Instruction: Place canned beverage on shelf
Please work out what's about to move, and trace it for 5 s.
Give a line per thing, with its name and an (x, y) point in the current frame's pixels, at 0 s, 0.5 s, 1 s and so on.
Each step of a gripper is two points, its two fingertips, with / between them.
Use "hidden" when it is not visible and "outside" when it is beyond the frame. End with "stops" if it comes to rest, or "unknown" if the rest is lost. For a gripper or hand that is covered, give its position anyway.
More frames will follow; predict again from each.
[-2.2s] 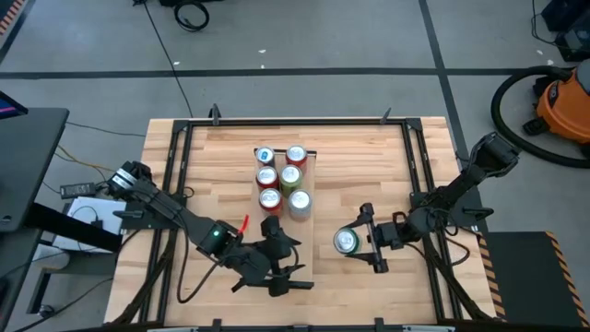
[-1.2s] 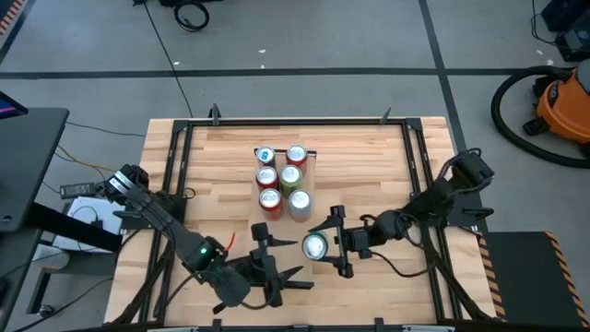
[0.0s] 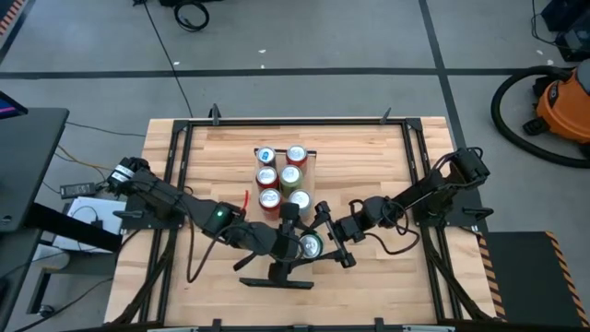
green beverage can: (310, 245) (310, 245) (298, 243) (285, 239) (274, 232) (266, 231) stops
robot's left gripper: (317, 233)/(313, 260) (317, 235)/(312, 260) (306, 230)/(303, 256) (290, 229)/(292, 253) (277, 215)/(285, 238) (263, 218)/(273, 240) (264, 217)/(274, 239) (268, 215)/(277, 237) (266, 214)/(276, 239) (266, 214)/(276, 239) (266, 209)/(275, 236)
robot's right gripper: (312, 259)/(301, 235) (311, 259)/(300, 232) (307, 256)/(300, 225) (311, 256)/(308, 225) (326, 265)/(320, 236) (332, 261)/(326, 232) stops

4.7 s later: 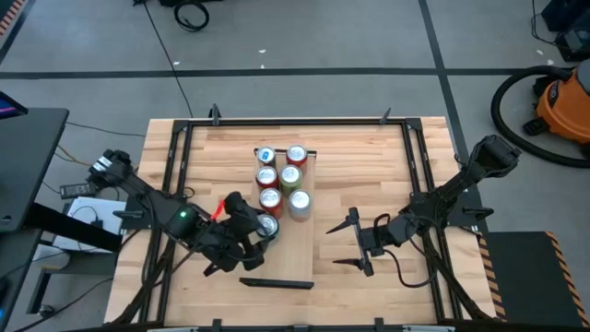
robot's left gripper: (266, 212)/(275, 237) (263, 206)/(272, 234) (254, 191)/(262, 221) (246, 177)/(256, 205) (241, 173)/(247, 197) (236, 179)/(241, 203) (229, 183)/(233, 209) (226, 182)/(226, 209) stops
robot's right gripper: (333, 262)/(326, 234) (332, 261)/(326, 233) (339, 254)/(331, 225) (349, 225)/(342, 198) (361, 206)/(355, 180) (365, 188)/(365, 163) (377, 180)/(376, 159) (377, 172)/(378, 155) stops

